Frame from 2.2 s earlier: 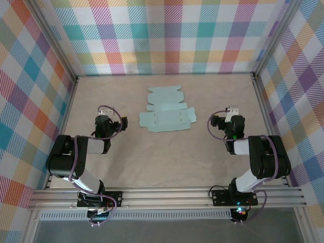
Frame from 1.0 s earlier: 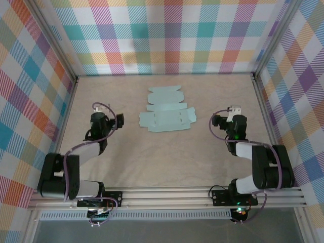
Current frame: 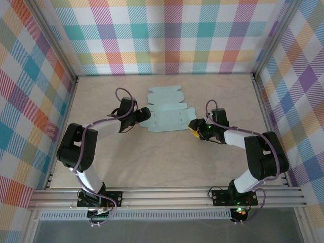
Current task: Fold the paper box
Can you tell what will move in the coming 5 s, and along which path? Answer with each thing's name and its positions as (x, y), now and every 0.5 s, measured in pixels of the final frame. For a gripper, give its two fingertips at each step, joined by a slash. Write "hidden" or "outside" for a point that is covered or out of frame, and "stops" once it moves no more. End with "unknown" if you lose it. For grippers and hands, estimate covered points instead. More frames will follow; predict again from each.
light blue paper box: (167, 110) (167, 110) (166, 107) (164, 118) (162, 123) (162, 125) (161, 128) (164, 129) (166, 129) (170, 128) (173, 128)
robot's left gripper: (136, 118)/(148, 113) (140, 120)/(151, 115) (133, 120)/(147, 115) (133, 110)/(149, 107) (146, 111)/(159, 107) (143, 109)/(151, 107) (136, 122)/(144, 118) (141, 129)/(147, 122) (142, 129)/(148, 121) (138, 128)/(150, 120) (141, 131)/(152, 123)
robot's right gripper: (189, 126)/(193, 131) (187, 125)/(188, 128) (188, 118)/(188, 118) (188, 123)/(188, 123) (195, 113)/(203, 117) (183, 131)/(190, 139) (178, 124)/(183, 130) (180, 124)/(184, 129) (189, 132)/(189, 132) (195, 120)/(195, 120) (197, 119)/(197, 119)

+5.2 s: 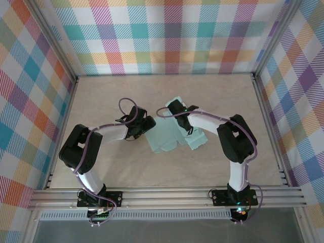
light blue paper box: (175, 128) (174, 128) (175, 127) (175, 127) (175, 127) (173, 124) (176, 125) (174, 127) (172, 127) (170, 127) (166, 130)
robot's left gripper: (141, 131)/(152, 124) (141, 131)/(152, 124) (141, 130)/(153, 122) (141, 129)/(153, 122) (141, 129)/(153, 122) (141, 129)/(153, 122) (141, 128)/(153, 121) (141, 128)/(153, 121) (139, 125)/(152, 119) (144, 103)/(157, 99) (164, 100)/(170, 103)
robot's right gripper: (195, 119)/(195, 119) (190, 122)/(193, 121) (192, 116)/(198, 115) (194, 116)/(201, 116) (196, 120)/(200, 120) (197, 120)/(197, 120) (197, 119)/(197, 119) (193, 121)/(193, 121) (193, 119)/(193, 119) (191, 118)/(191, 118) (189, 123)/(189, 123)

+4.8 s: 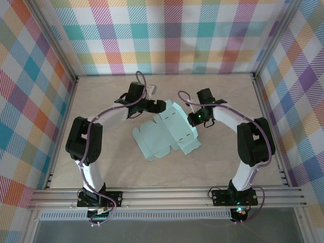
robot's left gripper: (154, 104)/(165, 106) (165, 97)/(169, 101) (167, 100)/(170, 103) (165, 99)/(168, 102) (168, 98)/(169, 99) (168, 101)/(169, 103) (169, 104)/(169, 104) (176, 112)/(176, 112) (178, 111)/(178, 111) (175, 108)/(180, 112) (155, 101)/(165, 106)

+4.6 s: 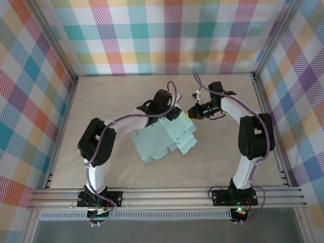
light blue paper box: (164, 133) (167, 129) (170, 127) (170, 127) (170, 128) (172, 130) (174, 132) (176, 132) (176, 134) (175, 134) (174, 136)
robot's left gripper: (171, 105)/(178, 110) (152, 106)/(162, 110) (155, 114)/(161, 117) (152, 113)/(157, 115) (154, 114)/(156, 115) (158, 117)/(158, 117) (165, 126)/(165, 126) (167, 126)/(167, 126) (164, 118)/(171, 124) (160, 115)/(169, 118) (169, 138)/(171, 139)
robot's right gripper: (187, 117)/(187, 117) (190, 116)/(190, 116) (192, 114)/(192, 114) (191, 114)/(191, 114) (191, 114)/(191, 114) (192, 114)/(192, 114) (192, 113)/(192, 113) (192, 112)/(192, 112) (194, 115)/(194, 115) (194, 116)/(194, 116) (193, 120)/(193, 120)

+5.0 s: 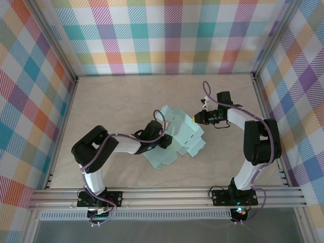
robot's left gripper: (169, 138)/(171, 138) (172, 137)/(173, 137) (172, 137)/(173, 137) (172, 137)/(173, 137) (172, 137)/(173, 137) (172, 137)/(173, 137) (172, 137)/(173, 137) (165, 131)/(173, 134) (135, 104)/(146, 103) (130, 105)/(141, 102) (127, 107)/(139, 103)
robot's right gripper: (193, 120)/(193, 120) (192, 124)/(194, 124) (195, 122)/(196, 121) (195, 122)/(196, 122) (195, 123)/(197, 123) (195, 125)/(197, 125) (195, 125)/(195, 125) (194, 124)/(194, 124) (190, 123)/(190, 123) (185, 121)/(185, 121) (182, 119)/(182, 119)

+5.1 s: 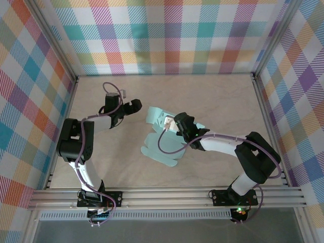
robot's left gripper: (128, 107)/(139, 103) (135, 105)/(142, 104) (145, 107)/(151, 107) (151, 116)/(156, 116) (155, 120)/(159, 121) (157, 121)/(162, 124) (159, 120)/(163, 123) (160, 120)/(164, 123) (160, 123)/(164, 125) (159, 123)/(163, 125) (160, 122)/(162, 123)

